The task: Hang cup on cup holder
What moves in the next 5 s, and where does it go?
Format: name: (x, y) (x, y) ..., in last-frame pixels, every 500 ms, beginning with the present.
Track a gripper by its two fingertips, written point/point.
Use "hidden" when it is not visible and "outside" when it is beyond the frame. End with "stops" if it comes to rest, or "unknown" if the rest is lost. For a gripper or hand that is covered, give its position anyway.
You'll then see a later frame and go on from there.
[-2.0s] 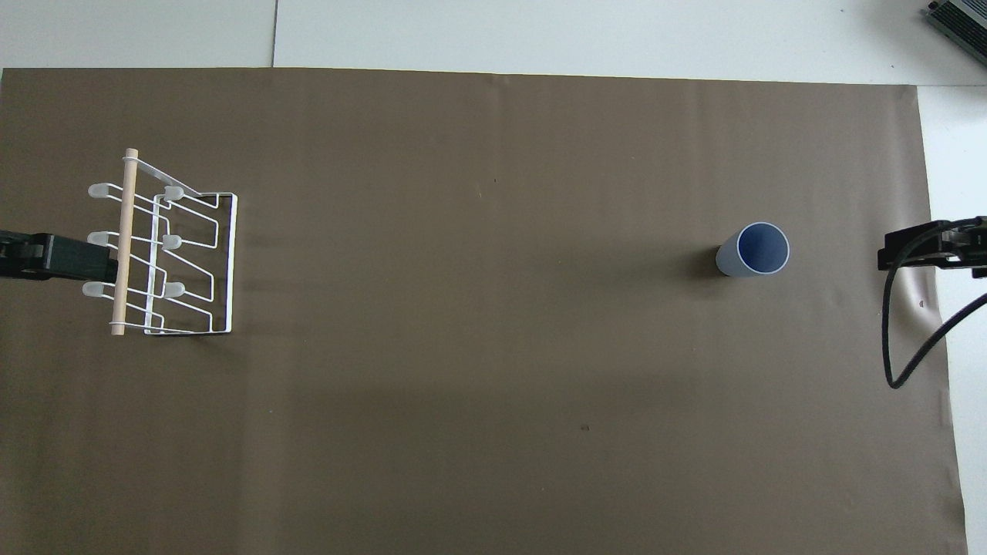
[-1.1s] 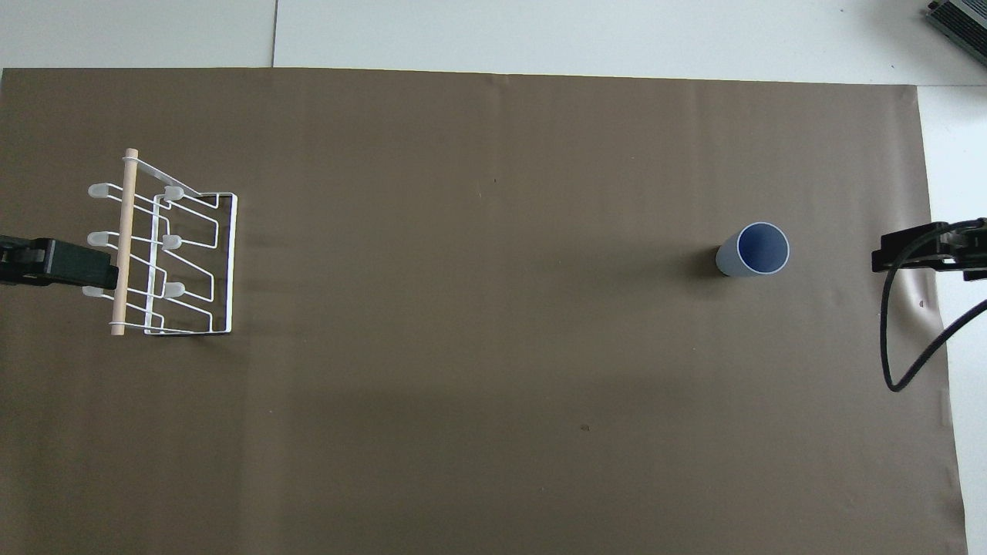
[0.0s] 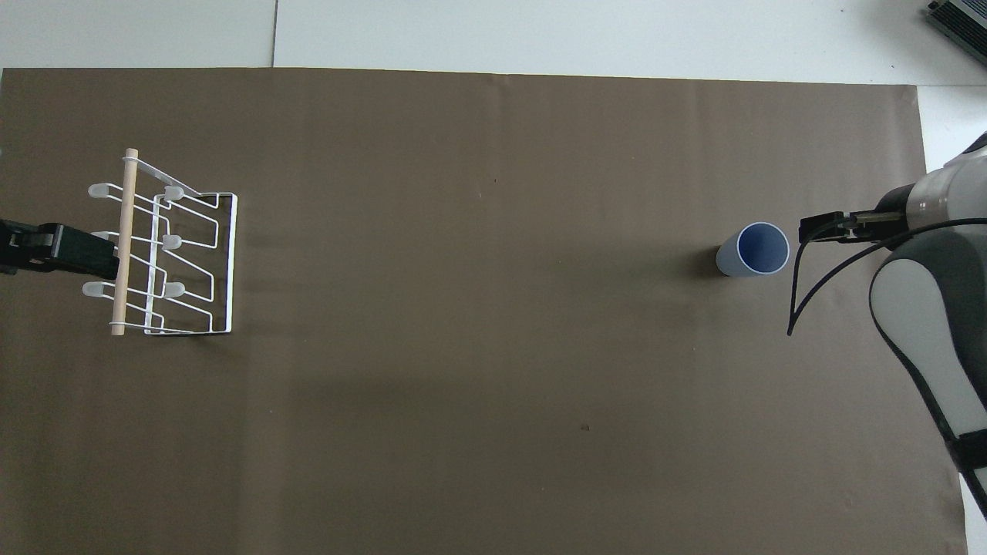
blue plastic cup: (753, 250) (753, 250) (753, 250) (753, 250) (753, 250) (752, 249) (733, 230) (690, 231) (641, 228) (601, 218) (569, 209)
robot's left gripper: (102, 266)/(5, 262) (102, 269)/(5, 266) (104, 270)/(8, 266) (104, 270)/(8, 266) (103, 270)/(7, 266) (102, 270)/(6, 266) (102, 270)/(6, 266) (102, 270)/(6, 266) (105, 270)/(9, 266) (173, 258)/(94, 269) (239, 199)/(178, 255)
robot's right gripper: (867, 234)/(801, 234) (822, 221)/(763, 223) (803, 242)/(748, 250) (810, 241)/(755, 251) (791, 246)/(762, 250) (776, 247)/(774, 247) (762, 228)/(760, 228) (719, 230)/(717, 230) (668, 230)/(667, 230) (628, 224)/(627, 222) (597, 226)/(598, 224)

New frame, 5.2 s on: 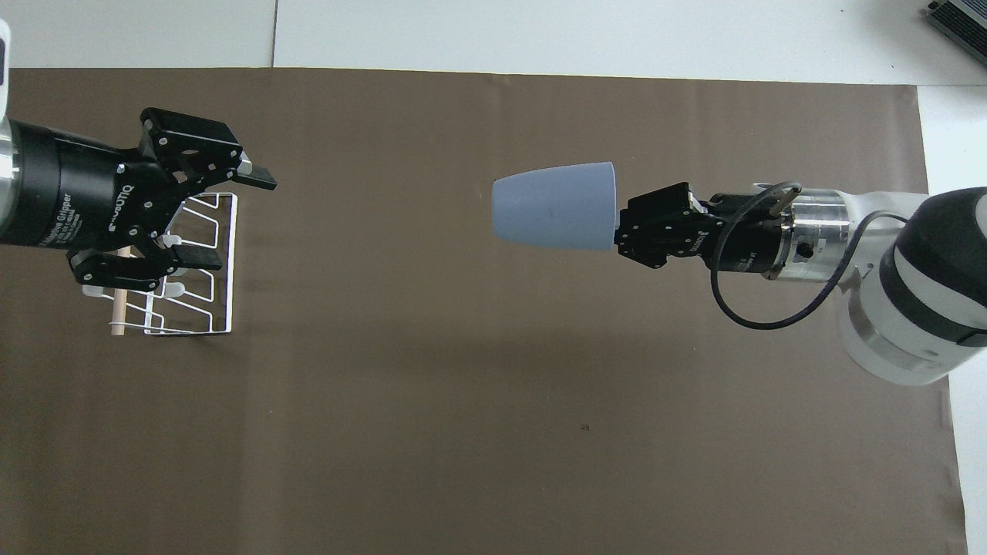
blue plastic cup: (557, 207) (527, 213) (523, 214) (523, 214) (523, 214) (523, 214) (524, 215) (527, 215) (526, 214) (516, 213) (494, 215)
robot's left gripper: (262, 182)/(210, 254) (319, 149)/(298, 249) (368, 168)/(371, 267) (421, 185)/(436, 276) (457, 171)/(480, 256) (488, 174)/(511, 256) (509, 178)/(530, 260) (511, 180)/(529, 254) (505, 181)/(521, 250) (487, 183)/(500, 251) (443, 181)/(448, 248)
robot's right gripper: (577, 226)/(577, 224) (550, 232)/(550, 230) (546, 234)/(546, 232) (546, 234)/(546, 232) (546, 234)/(546, 232) (546, 234)/(546, 232) (547, 236)/(547, 234) (548, 236)/(548, 234) (550, 248)/(552, 221) (555, 261)/(553, 234) (619, 277)/(600, 256)

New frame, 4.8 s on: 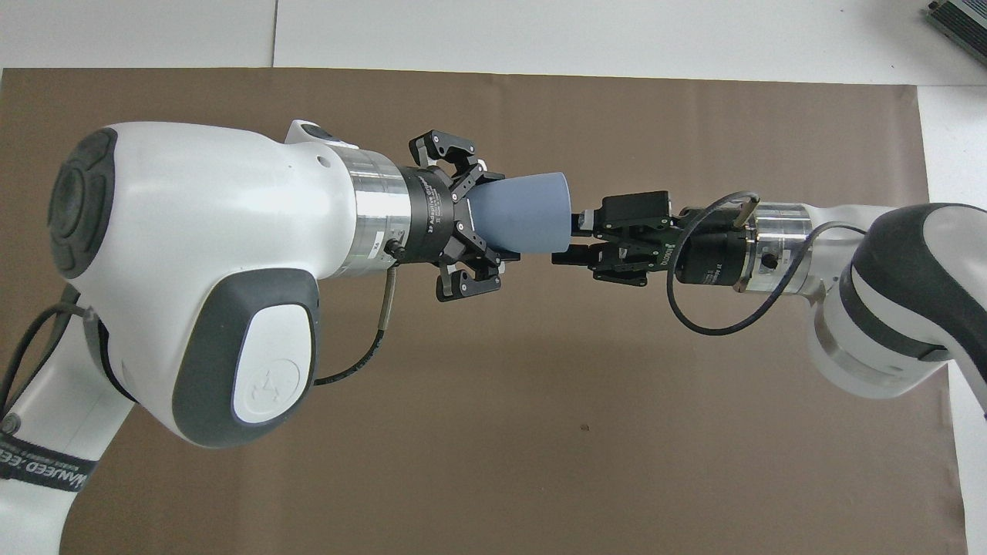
blue plastic cup: (515, 213) (449, 219) (365, 207) (292, 192) (218, 181) (187, 183) (175, 183) (180, 193) (184, 200) (187, 204) (201, 207)
robot's left gripper: (463, 187)/(470, 255) (403, 180)/(400, 246) (322, 163)/(313, 226) (250, 147)/(230, 205) (192, 140)/(162, 191) (138, 138)/(110, 189) (147, 142)/(120, 191) (151, 159)/(124, 206) (157, 168)/(131, 214) (164, 169)/(137, 216) (170, 166)/(138, 219)
robot's right gripper: (593, 277)/(579, 251) (679, 273)/(639, 263) (747, 259)/(692, 265) (815, 246)/(750, 249) (880, 247)/(809, 243) (955, 259)/(873, 253) outside/(939, 271) outside/(929, 273) outside/(921, 267) (984, 266)/(893, 257) (985, 269)/(897, 259)

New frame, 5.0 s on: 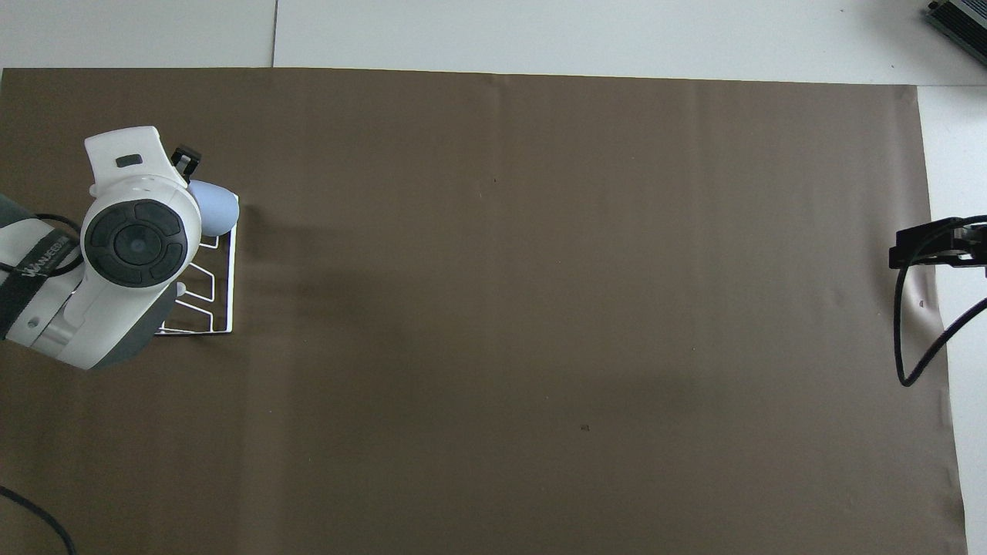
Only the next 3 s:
robot's left gripper: (170, 166)/(138, 219) (183, 164)/(147, 221) (198, 162)/(159, 223) (179, 185)/(119, 240) (172, 217)/(89, 248) (141, 241)/(48, 248) (83, 271)/outside

